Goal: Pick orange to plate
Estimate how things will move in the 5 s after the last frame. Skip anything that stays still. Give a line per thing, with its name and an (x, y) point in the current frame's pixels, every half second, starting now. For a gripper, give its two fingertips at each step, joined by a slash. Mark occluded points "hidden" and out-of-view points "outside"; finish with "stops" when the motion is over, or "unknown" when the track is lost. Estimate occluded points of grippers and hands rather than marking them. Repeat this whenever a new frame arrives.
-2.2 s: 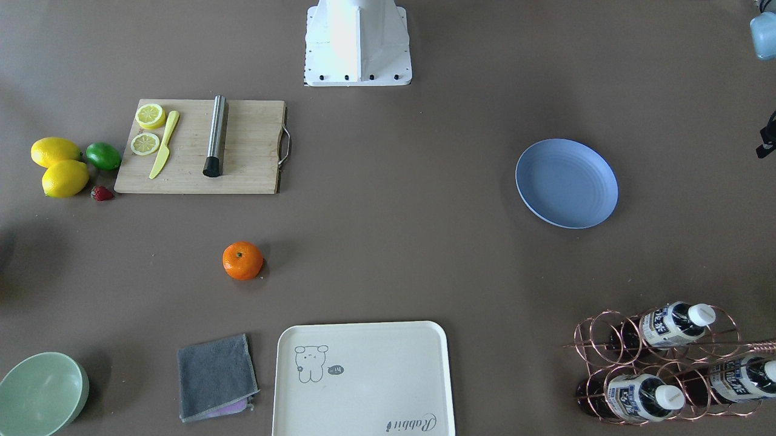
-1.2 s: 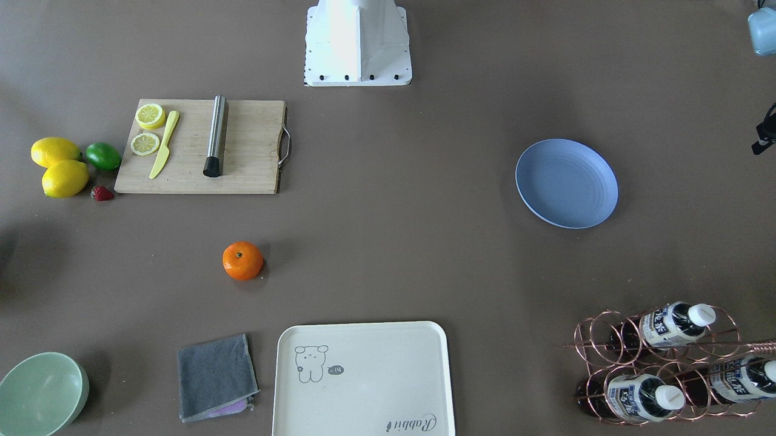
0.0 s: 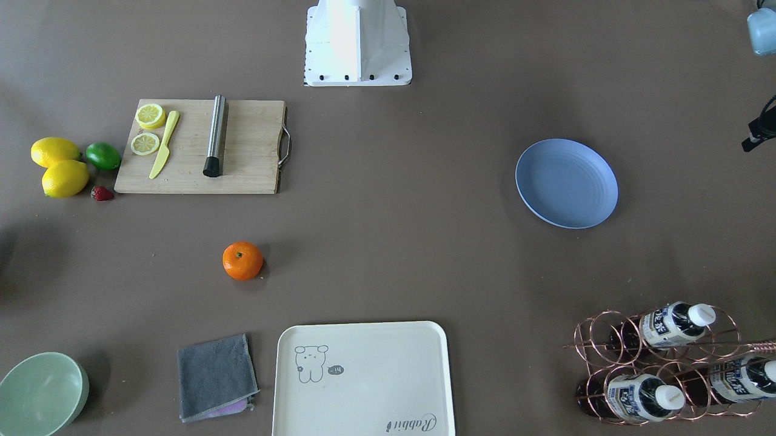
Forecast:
blue plate: (566, 183) (566, 183) (566, 183) (566, 183) (566, 183) (548, 185) (490, 193) (433, 200) (392, 187) (353, 171) (349, 170)
orange: (242, 260) (242, 260) (242, 260) (242, 260) (242, 260) (242, 260) (242, 260) (242, 260) (242, 260) (242, 260) (257, 246)
robot's left gripper: outside/(746, 148) (761, 157)/(720, 154) (718, 163)/(681, 160) (657, 173)/(623, 171) (630, 182)/(600, 180) (615, 184)/(605, 184) (595, 181)/(594, 181) (497, 186)/(496, 186) (415, 167)/(414, 167) (401, 156)/(400, 156) (398, 152)/(392, 152)
robot's right gripper: outside outside outside outside outside outside outside (112, 203)/(59, 214) (203, 220)/(154, 230) (261, 253)/(216, 260) (267, 258)/(223, 264)

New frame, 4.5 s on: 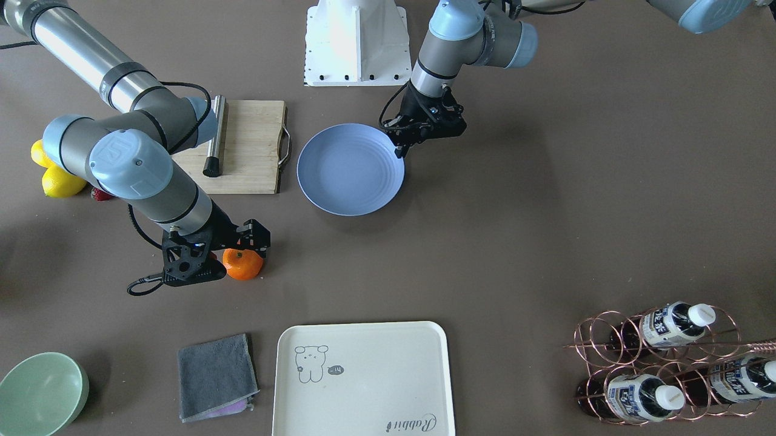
orange: (242, 260) (258, 245) (274, 230) (294, 210) (323, 179) (343, 157) stops
robot's left gripper: (401, 155)/(400, 155) (399, 151)/(390, 152) (417, 150)/(383, 153) (479, 166)/(439, 168) (538, 184)/(495, 184) (543, 184)/(499, 184) (544, 184)/(501, 184) (617, 180)/(571, 177) outside/(735, 158) outside outside
robot's right gripper: (262, 253)/(218, 261) (267, 258)/(223, 264) (270, 255)/(236, 260) (322, 200)/(287, 204) (360, 164)/(328, 167) (360, 157)/(329, 161) (354, 156)/(313, 160) (236, 187)/(188, 194) (51, 191)/outside outside outside

